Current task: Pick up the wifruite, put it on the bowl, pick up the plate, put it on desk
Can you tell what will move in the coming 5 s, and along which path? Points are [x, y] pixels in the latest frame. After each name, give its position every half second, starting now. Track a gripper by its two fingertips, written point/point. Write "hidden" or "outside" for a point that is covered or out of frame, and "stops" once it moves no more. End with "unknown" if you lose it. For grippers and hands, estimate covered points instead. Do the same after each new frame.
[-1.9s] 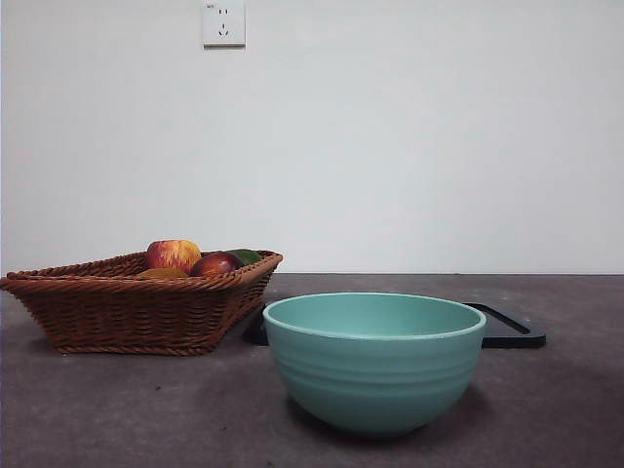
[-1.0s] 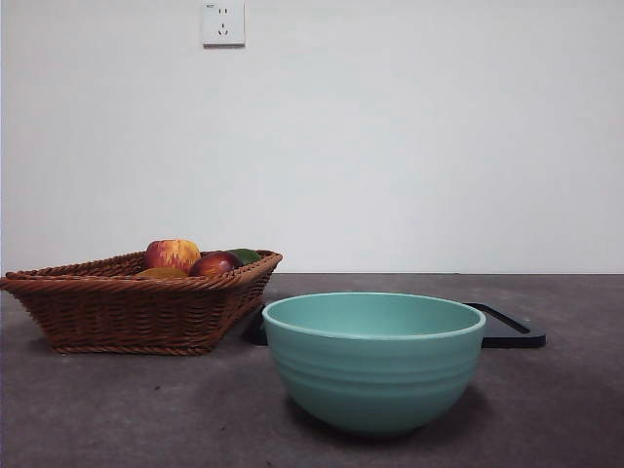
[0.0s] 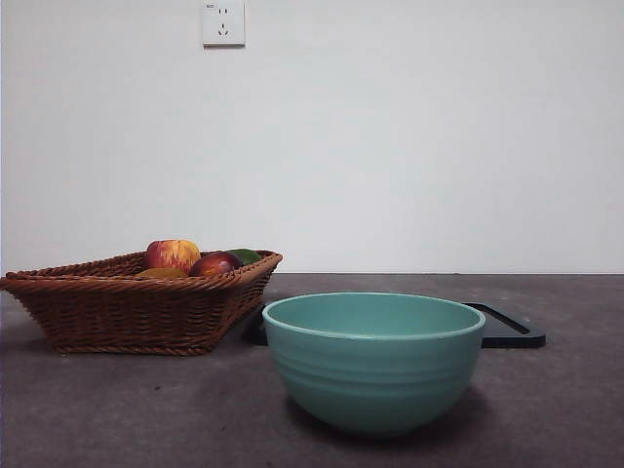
brown kiwi fruit: [162, 283] [162, 283] [162, 283] [162, 283] [162, 283] [162, 283] [160, 282] [179, 273] [290, 252] [359, 286] [374, 350]
left gripper: outside outside outside outside [7, 40]/[63, 0] [98, 165]/[185, 140] [129, 280]/[204, 278] [158, 276]/[208, 277] [262, 243]/[333, 250] [329, 275]/[405, 283] [342, 337]/[416, 346]

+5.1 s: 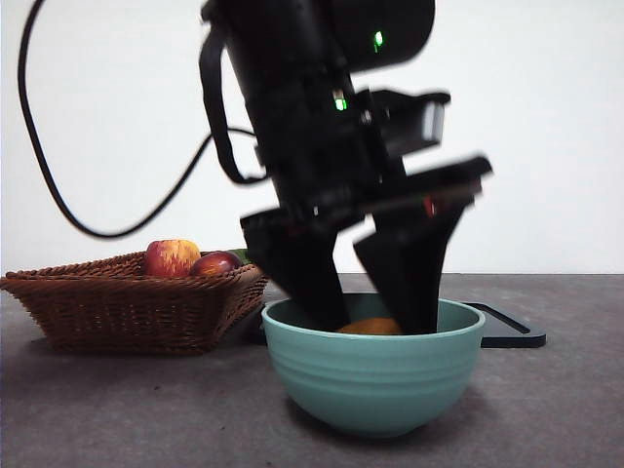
brown kiwi fruit: [377, 352] [380, 352] [380, 352] [380, 352] [380, 352] [380, 352] [380, 352] hidden hidden [384, 276] hidden
teal bowl: [374, 363] [374, 363] [374, 363] [374, 363] [374, 363] [374, 363] [372, 348] [358, 277] [369, 229] [377, 285] [376, 296]
left gripper: [343, 336]/[421, 346] [263, 53]/[331, 7] [86, 17]/[144, 0] [34, 35]/[88, 0] [25, 38]/[78, 0] stops
right gripper: outside outside outside outside outside [456, 257]/[512, 287] [428, 316]/[452, 323] [417, 248]/[433, 253] [417, 208]/[428, 212] [419, 268]/[429, 270] [415, 252]/[437, 256]

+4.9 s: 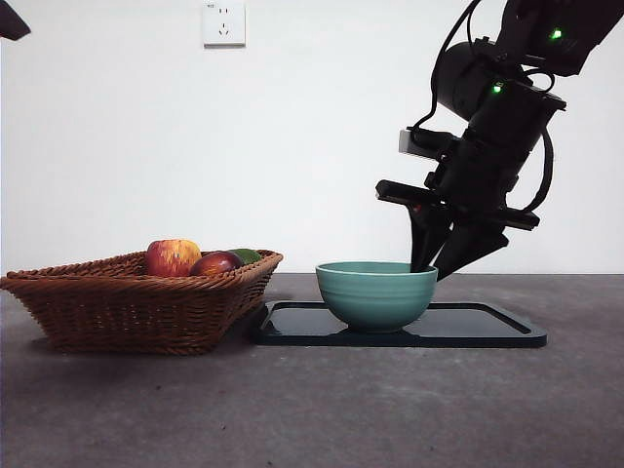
left gripper: [26, 36]/[81, 0] [26, 36]/[81, 0] [27, 35]/[81, 0] [27, 35]/[81, 0] [27, 35]/[81, 0] [63, 24]/[116, 0] [258, 65]/[314, 21] [333, 176]/[382, 155] [347, 261]/[394, 256] [357, 286]/[402, 284] [362, 288]/[398, 288]
right gripper: [413, 278]/[432, 282] [423, 149]/[458, 158] [534, 40]/[569, 43] outside outside outside outside outside outside outside outside

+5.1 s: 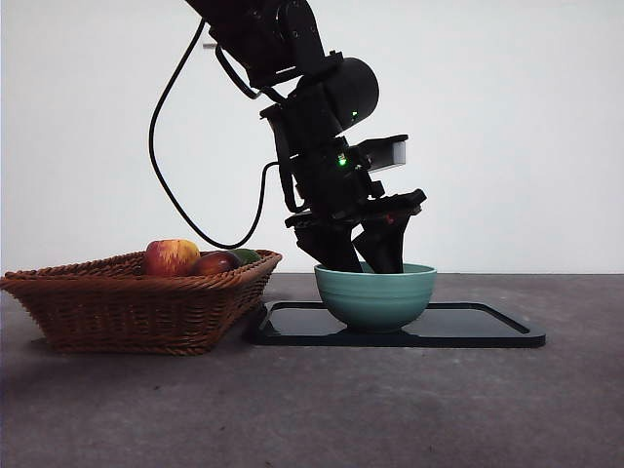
brown kiwi fruit: hidden [380, 214] hidden [121, 112] [137, 274] [148, 287] stops
left gripper: [363, 289]/[398, 289] [357, 203]/[399, 205] outside [88, 99]/[147, 98] [113, 275]/[166, 278] [113, 241]/[181, 234] [99, 117]/[165, 93] [54, 34]/[110, 0] [45, 36]/[101, 0] stops
right gripper: outside outside outside outside outside outside outside outside outside [494, 73]/[552, 107] [410, 204]/[459, 220]

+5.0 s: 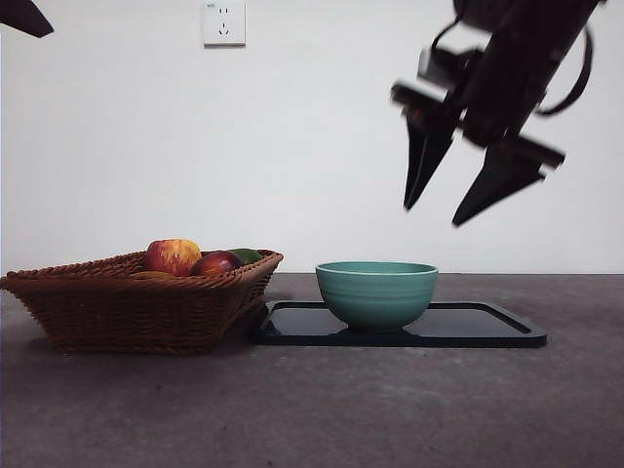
teal bowl: [376, 296] [376, 295] [379, 238] [407, 98] [407, 155] [370, 325] [377, 363] stops
right gripper: [407, 210]/[455, 225] [407, 278]/[435, 285] [418, 227]/[432, 232] [458, 92]/[469, 98] [459, 136]/[474, 143] [418, 299]/[434, 304] [420, 327]/[443, 330] [420, 245]/[480, 255] [506, 75]/[560, 124] [519, 23]/[565, 89] [534, 44]/[552, 66]

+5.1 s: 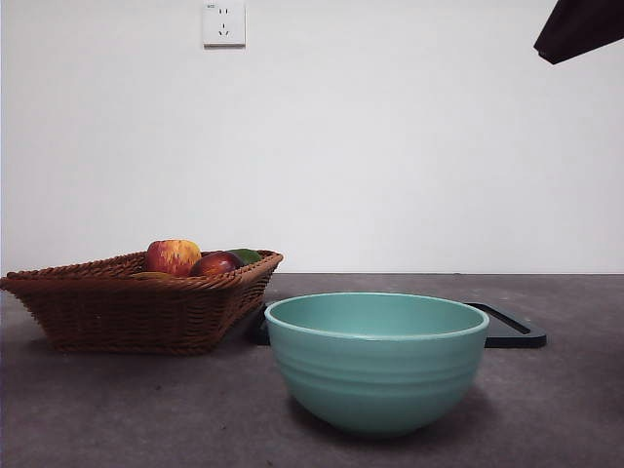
right gripper: [537, 50]/[550, 61] [537, 50]/[550, 61] [537, 50]/[550, 61] [537, 50]/[550, 61] [537, 50]/[550, 61] [537, 50]/[550, 61] [537, 50]/[550, 61] [537, 50]/[550, 61] [544, 30]/[557, 42] [555, 0]/[566, 12] outside

